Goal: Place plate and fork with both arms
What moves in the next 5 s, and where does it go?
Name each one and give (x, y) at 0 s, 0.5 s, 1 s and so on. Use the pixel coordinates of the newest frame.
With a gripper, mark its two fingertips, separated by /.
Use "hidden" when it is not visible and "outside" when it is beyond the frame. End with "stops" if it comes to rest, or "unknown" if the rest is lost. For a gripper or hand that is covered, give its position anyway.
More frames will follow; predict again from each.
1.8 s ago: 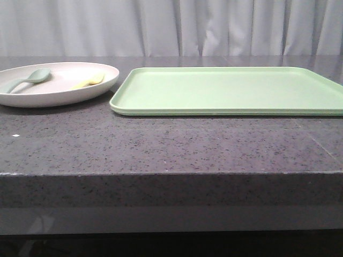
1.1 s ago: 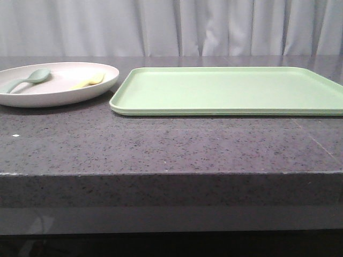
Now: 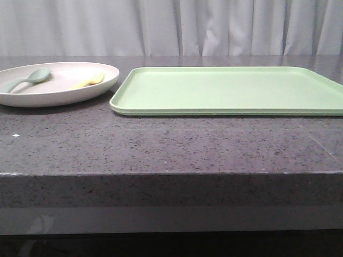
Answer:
pale pink plate: (53, 84) (53, 84) (53, 84) (53, 84) (53, 84) (53, 84) (53, 84) (54, 84) (56, 84) (66, 78) (104, 45)
yellow fork: (87, 82) (87, 82) (87, 82) (87, 82) (87, 82) (87, 82) (87, 82) (88, 82) (90, 82) (100, 76) (139, 41)
grey-green spoon: (25, 81) (25, 81) (25, 81) (25, 81) (25, 81) (25, 81) (25, 81) (25, 81) (27, 80) (38, 75) (77, 43)
robot's left gripper: outside outside outside outside outside outside outside outside/(3, 76) outside outside (19, 37)/(21, 36)

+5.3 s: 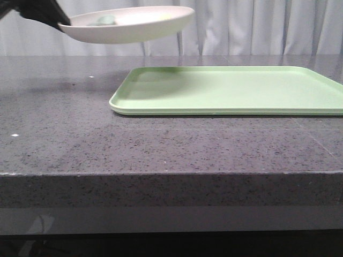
pale pink plate: (126, 25) (188, 48) (202, 78) (205, 80) stops
yellow fork: (162, 20) (214, 49) (227, 80) (230, 81) stops
grey-green spoon: (101, 23) (154, 46) (169, 75) (171, 77) stops
robot's left gripper: (66, 31)/(68, 30) (125, 49)/(127, 48) (144, 77)/(145, 77) (139, 80)/(156, 71) (103, 7)/(125, 1) outside outside outside stops
robot's right gripper: outside outside outside outside outside outside outside outside outside (261, 4)/(282, 8) (241, 38)/(261, 38)

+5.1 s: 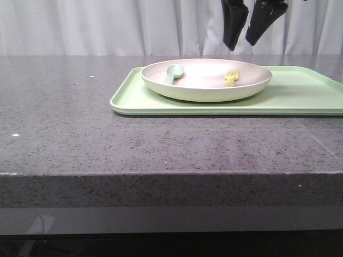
yellow fork: (230, 81) (231, 81) (233, 81) (232, 81) (232, 66) (255, 53) (309, 74) (314, 88) stops
robot's right gripper: (239, 41)/(259, 41) (229, 66)/(249, 66) (231, 79)/(251, 80) (233, 80)/(243, 81) (231, 74)/(239, 75) (253, 13)/(261, 15) (315, 65)/(325, 66) (310, 82)/(321, 84) (304, 67)/(322, 69) (324, 6)/outside outside

